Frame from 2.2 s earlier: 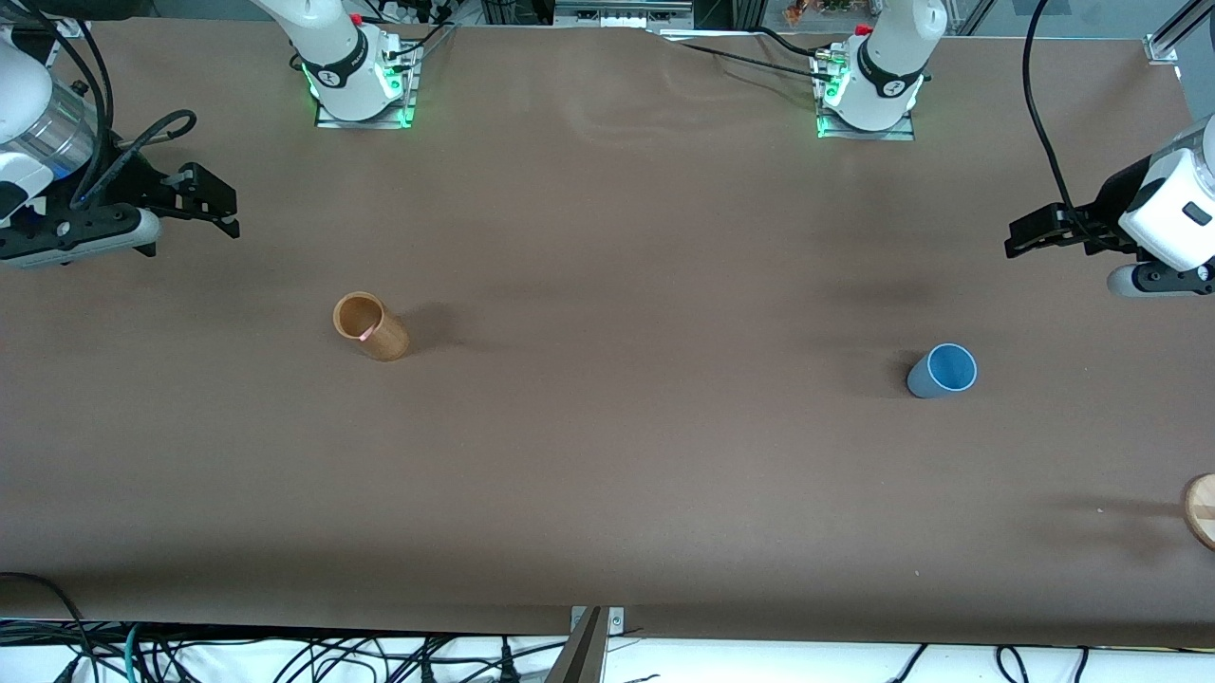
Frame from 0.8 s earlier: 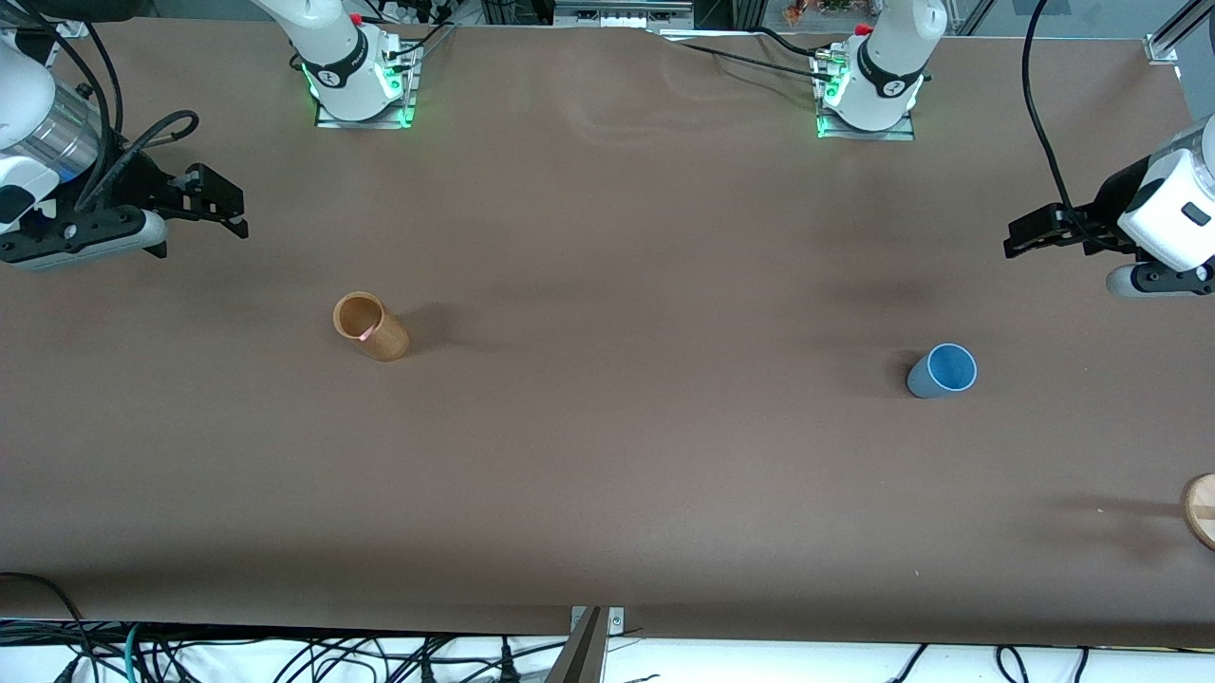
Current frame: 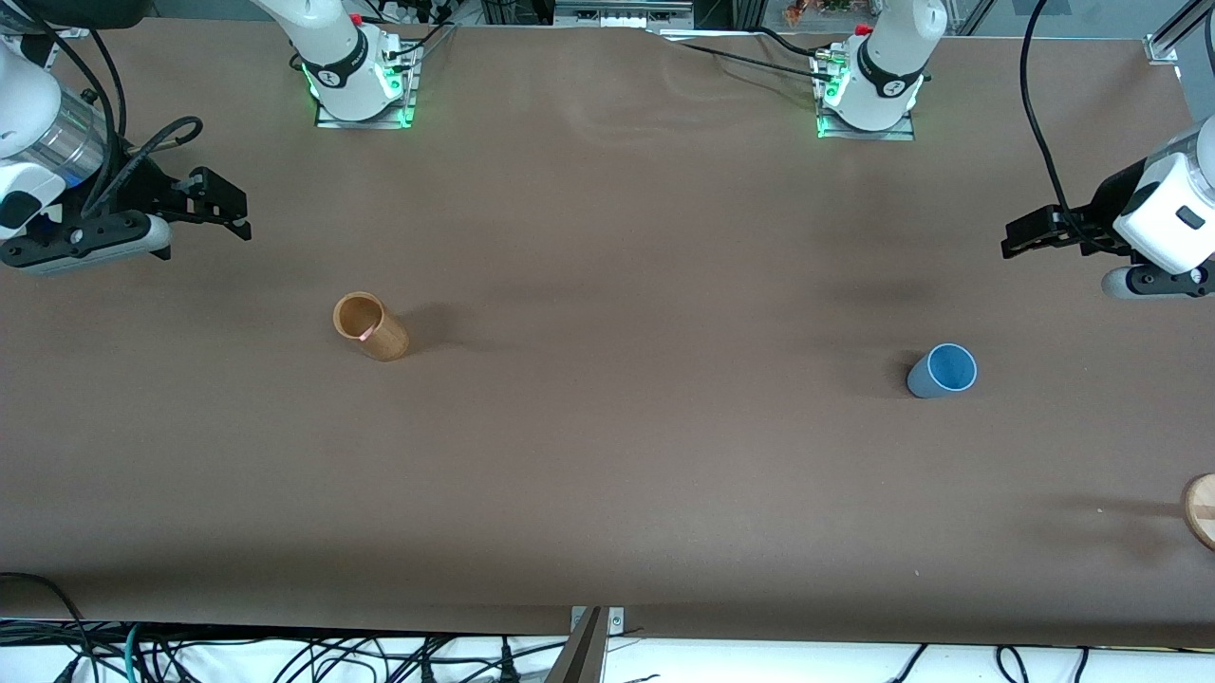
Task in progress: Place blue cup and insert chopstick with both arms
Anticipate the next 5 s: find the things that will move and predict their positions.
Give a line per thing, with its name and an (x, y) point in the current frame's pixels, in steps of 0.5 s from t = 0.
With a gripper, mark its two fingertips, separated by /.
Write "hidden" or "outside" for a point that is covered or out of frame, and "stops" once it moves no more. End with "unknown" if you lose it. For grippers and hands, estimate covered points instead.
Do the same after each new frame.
blue cup: (942, 370) (942, 370) (942, 370) (942, 370) (942, 370) (942, 370) (942, 370) (938, 370) (896, 377) (848, 384) hidden
robot's left gripper: (1007, 249)/(1079, 247) (998, 257)/(1068, 255) (969, 313)/(1032, 308) (935, 348)/(992, 343) (916, 357)/(969, 353) (901, 365)/(952, 361) (892, 373)/(941, 369) (906, 373)/(924, 372) (915, 383)/(918, 383) (834, 383)/(837, 384) (694, 360)/(697, 361)
robot's right gripper: (171, 252)/(245, 235) (175, 253)/(248, 235) (180, 253)/(253, 235) (205, 266)/(273, 249) (255, 287)/(317, 270) (302, 309)/(359, 292) (328, 337)/(382, 319) (346, 347)/(394, 331) (362, 346)/(383, 339) (369, 346)/(373, 345) (347, 344)/(352, 342)

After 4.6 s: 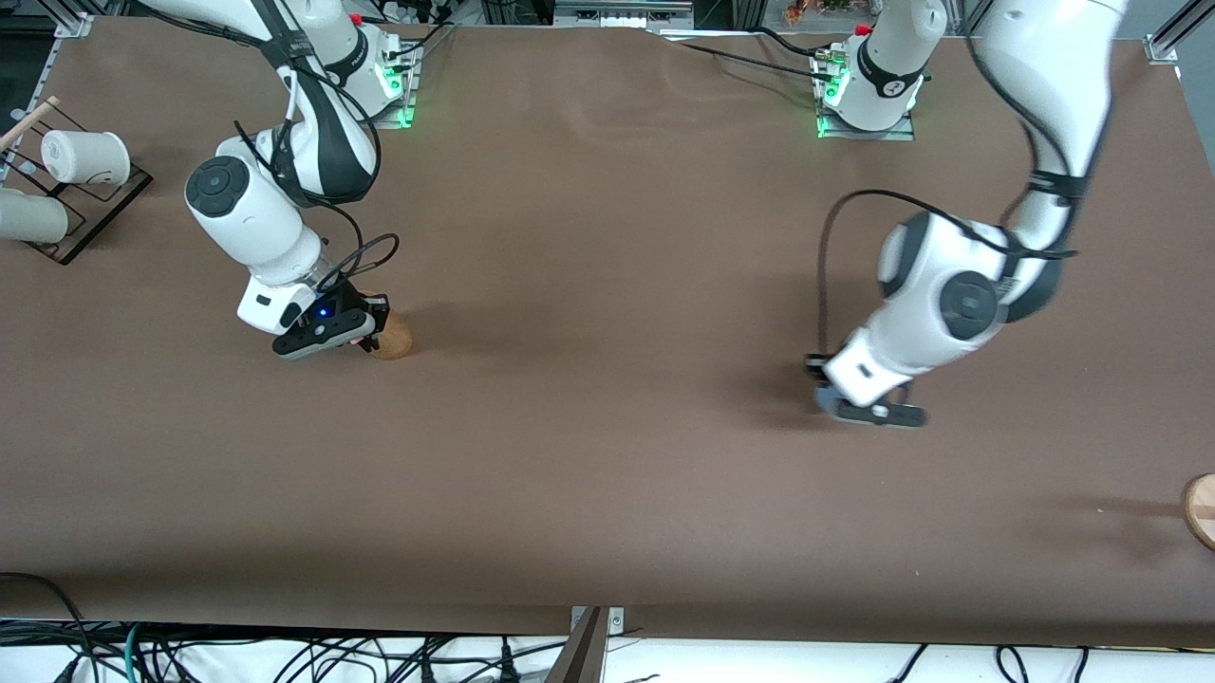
blue cup: (843, 385) hidden hidden hidden hidden hidden (632, 343) stops
pink chopstick: hidden hidden hidden (313, 313) hidden hidden hidden (606, 348) (621, 352) stops
robot's left gripper: (819, 381)/(822, 382) (683, 359)/(686, 359) (615, 344)/(618, 344) (609, 343)/(613, 343) (593, 345)/(632, 339) (611, 345)/(668, 338) (790, 380)/(855, 377) (986, 335)/(1055, 337) (1028, 268)/(1107, 273) (1028, 249)/(1108, 255) (1019, 253)/(1095, 259)
robot's right gripper: (368, 347)/(373, 345) (341, 341)/(346, 339) (293, 322)/(299, 320) (311, 332)/(316, 330) (390, 337)/(396, 336) (476, 344)/(482, 343) (537, 359)/(543, 358) (606, 362)/(611, 361) (621, 363)/(626, 362) (617, 363)/(635, 361) (552, 351)/(615, 350)

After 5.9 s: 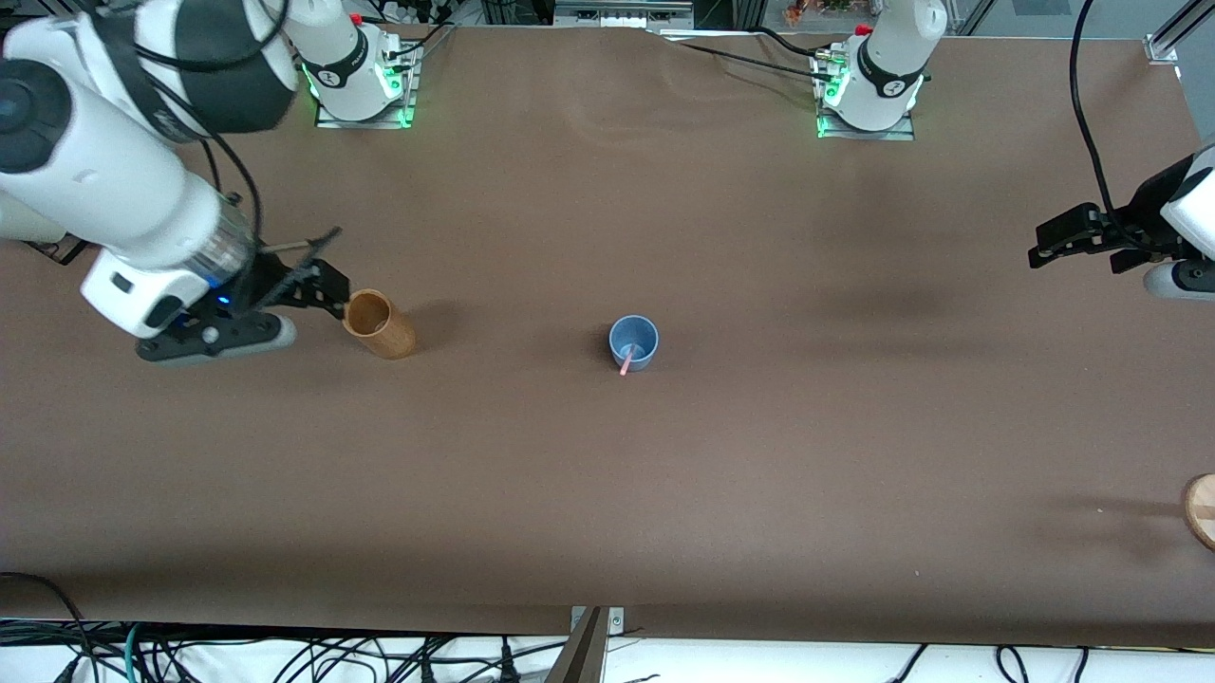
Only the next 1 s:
robot's right gripper: (264, 324)/(338, 312) (208, 246)/(282, 234) (182, 246)/(257, 236)

